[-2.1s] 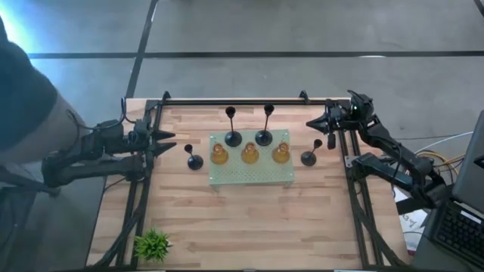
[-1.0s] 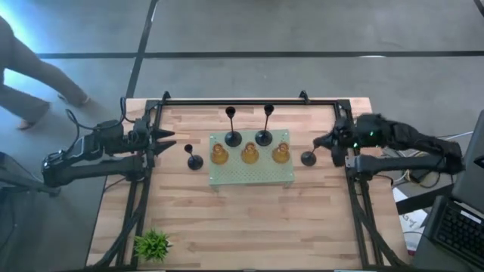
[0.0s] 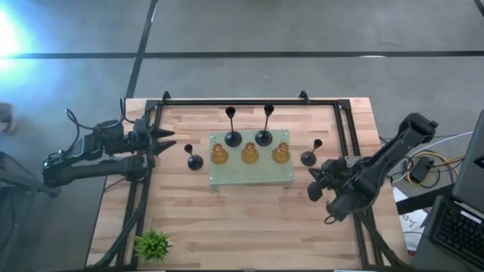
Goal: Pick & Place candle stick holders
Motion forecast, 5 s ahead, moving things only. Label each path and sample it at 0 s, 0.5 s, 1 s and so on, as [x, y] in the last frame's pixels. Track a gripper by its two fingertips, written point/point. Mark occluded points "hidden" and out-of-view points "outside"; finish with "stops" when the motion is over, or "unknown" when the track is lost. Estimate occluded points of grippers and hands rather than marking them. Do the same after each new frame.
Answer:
short black candlestick holder: [311, 154] [311, 154] [311, 154] [311, 154] [311, 154] [312, 151] [314, 141] [317, 132] [313, 134] [299, 151] [285, 167]
robot's right gripper: [309, 170]/[309, 170] [312, 167]/[312, 167] [309, 161]/[313, 160] [306, 156]/[314, 153] [305, 152]/[315, 149] [310, 150]/[311, 149] [317, 140]/[317, 140] [320, 126]/[320, 126] [313, 127]/[313, 127] [298, 146]/[298, 145] [286, 162]/[286, 161]

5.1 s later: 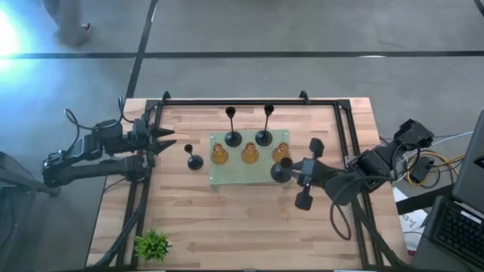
short black candlestick holder: [282, 171] [276, 172] [272, 171] [270, 170] [267, 168] stops
robot's right gripper: [282, 166]/[282, 166] [271, 172]/[271, 172] [269, 167]/[269, 167] [266, 166]/[266, 166] [265, 163]/[265, 163] stops

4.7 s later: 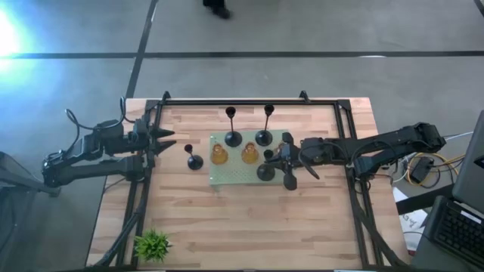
robot's left gripper: [177, 134]/[178, 141] [177, 134]/[178, 141] [177, 134]/[178, 142] [178, 138]/[179, 146] [178, 138]/[179, 146] [178, 137]/[179, 145] [178, 137]/[179, 145] [177, 139]/[178, 147] [178, 143]/[180, 151] [182, 148]/[184, 153] [185, 158]/[187, 162]
robot's right gripper: [265, 163]/[265, 163] [264, 163]/[264, 163] [264, 165]/[264, 161] [275, 168]/[275, 157] [288, 168]/[287, 159] [294, 152]/[294, 151] [292, 145]/[292, 145] [288, 148]/[288, 148] [305, 137]/[305, 137] [321, 132]/[321, 132] [321, 134]/[321, 134]

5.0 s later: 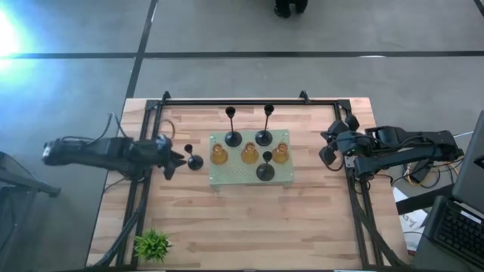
short black candlestick holder: [194, 158] [194, 158] [194, 158] [194, 158] [190, 154] [189, 150] [188, 143] [201, 150] [217, 160] [233, 170] [236, 170]
robot's left gripper: [185, 158]/[187, 162] [187, 154]/[190, 159] [188, 149]/[193, 154] [191, 149]/[195, 154] [191, 146]/[194, 148] [193, 145]/[193, 145] [181, 131]/[182, 131] [202, 152]/[202, 153] [220, 163]/[220, 164] [232, 163]/[232, 163] [238, 163]/[239, 164]

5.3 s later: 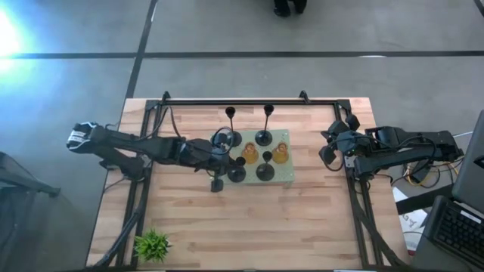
robot's left gripper: [240, 163]/[240, 164] [239, 160]/[239, 162] [237, 158]/[237, 162] [229, 154]/[229, 162] [206, 147]/[206, 156] [201, 147]/[201, 153] [200, 148]/[200, 148] [201, 144]/[201, 144] [201, 146]/[201, 146] [201, 146]/[201, 146] [198, 154]/[198, 154]
robot's right gripper: [321, 133]/[321, 133] [321, 133]/[321, 133] [321, 133]/[321, 133] [321, 133]/[321, 133] [318, 137]/[318, 137] [308, 146]/[308, 146] [317, 148]/[317, 148] [311, 144]/[311, 144] stops

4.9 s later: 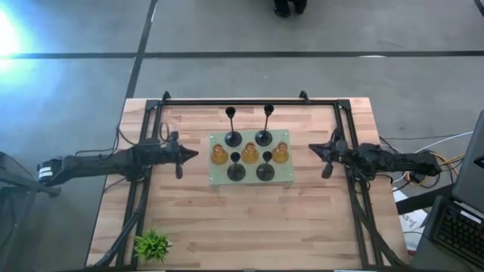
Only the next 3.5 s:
robot's left gripper: [199, 151]/[199, 152] [195, 149]/[195, 150] [191, 146]/[191, 146] stops
robot's right gripper: [308, 146]/[308, 146] [309, 142]/[309, 142] [311, 134]/[311, 134] [311, 134]/[311, 134] [311, 134]/[311, 134] [311, 134]/[311, 134] [305, 147]/[305, 147] [304, 147]/[304, 147]

